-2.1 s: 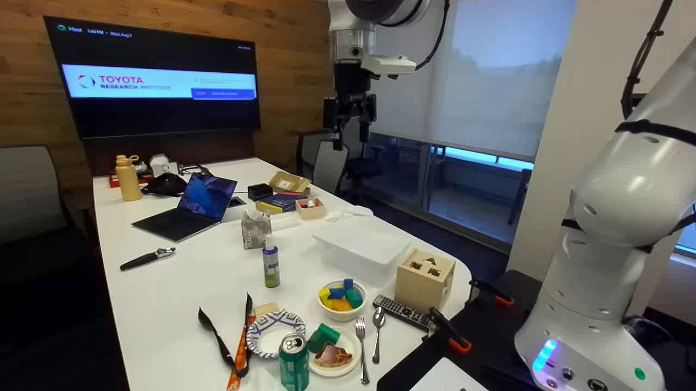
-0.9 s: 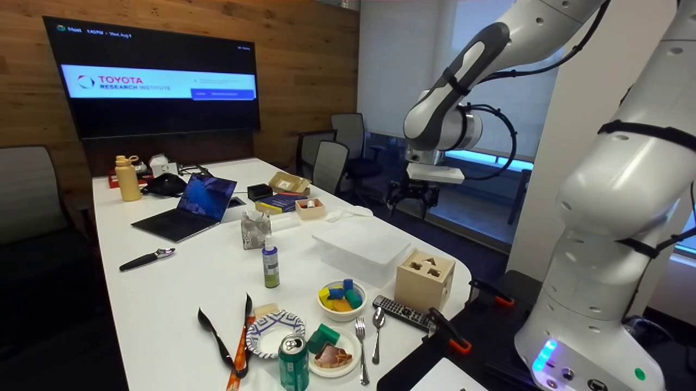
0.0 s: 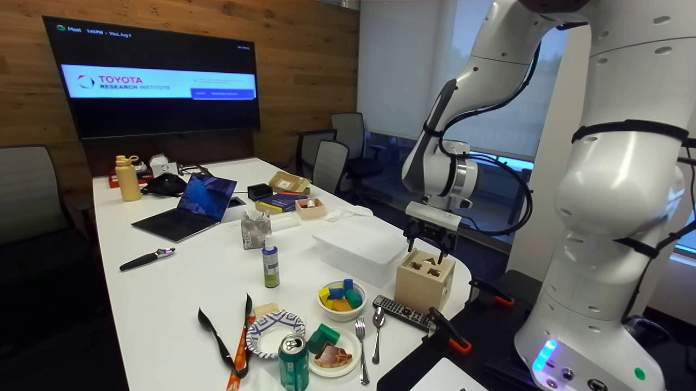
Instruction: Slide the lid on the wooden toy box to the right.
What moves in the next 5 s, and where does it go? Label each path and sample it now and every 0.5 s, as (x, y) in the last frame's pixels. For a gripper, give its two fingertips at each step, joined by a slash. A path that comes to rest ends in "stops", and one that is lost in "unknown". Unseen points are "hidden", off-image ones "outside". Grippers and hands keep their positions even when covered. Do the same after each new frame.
wooden toy box: (424, 281) (424, 281) (424, 281) (424, 281) (424, 281) (425, 281) (427, 278) (430, 275) (432, 273) (435, 272) (427, 272)
wooden lid with shape holes: (426, 264) (426, 264) (426, 264) (426, 264) (426, 264) (427, 263) (429, 261) (432, 258) (434, 255) (438, 253) (428, 254)
gripper: (439, 262)/(412, 251) (438, 265)/(412, 253) (438, 268)/(412, 257) (437, 273)/(412, 261) (436, 276)/(412, 264) (438, 276)/(413, 264) (442, 273)/(417, 261) (444, 268)/(420, 257) (446, 264)/(423, 253) stops

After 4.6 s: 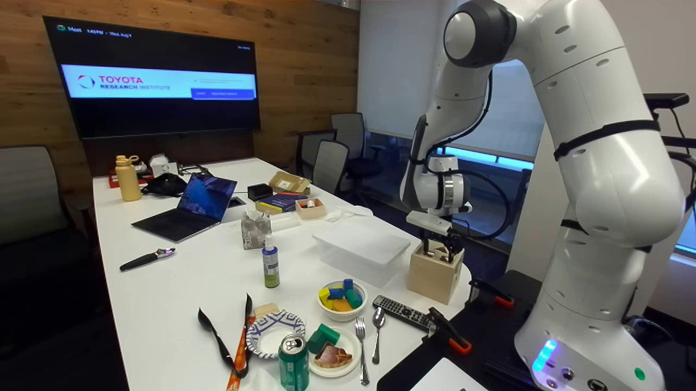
wooden toy box: (436, 272) (424, 272) (413, 273) (408, 278) (408, 278) (413, 280) stops
wooden lid with shape holes: (438, 253) (426, 254) (415, 255) (409, 260) (410, 260) (415, 262) stops
gripper: (451, 260)/(428, 251) (441, 260)/(418, 250) (425, 266)/(402, 254) (417, 276)/(395, 262) (422, 274)/(399, 260) (430, 270)/(407, 259) (432, 266)/(410, 255) (431, 263)/(410, 252) (428, 264)/(410, 248) (419, 263)/(405, 245) (426, 267)/(413, 249)

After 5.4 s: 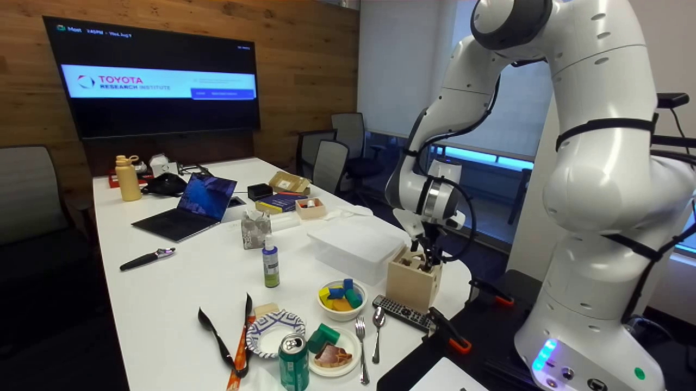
gripper: (428, 270)/(415, 252) (429, 270)/(416, 253) (432, 268)/(419, 250) (432, 265)/(419, 248) (427, 261)/(415, 243) (427, 263)/(415, 246) (431, 261)/(419, 243) (432, 258)/(421, 241) (432, 256)/(421, 239) (429, 252)/(419, 235) (424, 252)/(415, 235)

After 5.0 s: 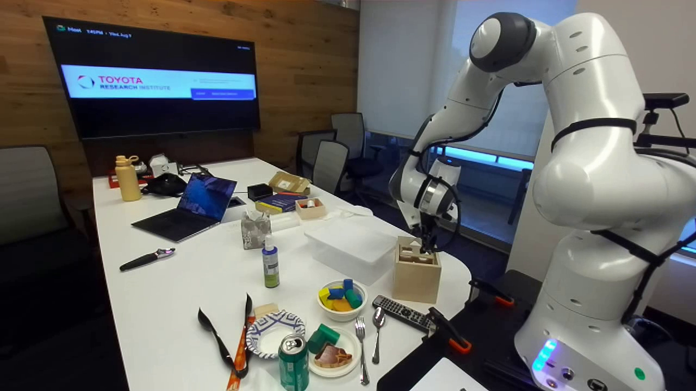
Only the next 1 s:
gripper: (424, 252)/(415, 235) (432, 249)/(423, 231) (422, 236)/(406, 218)

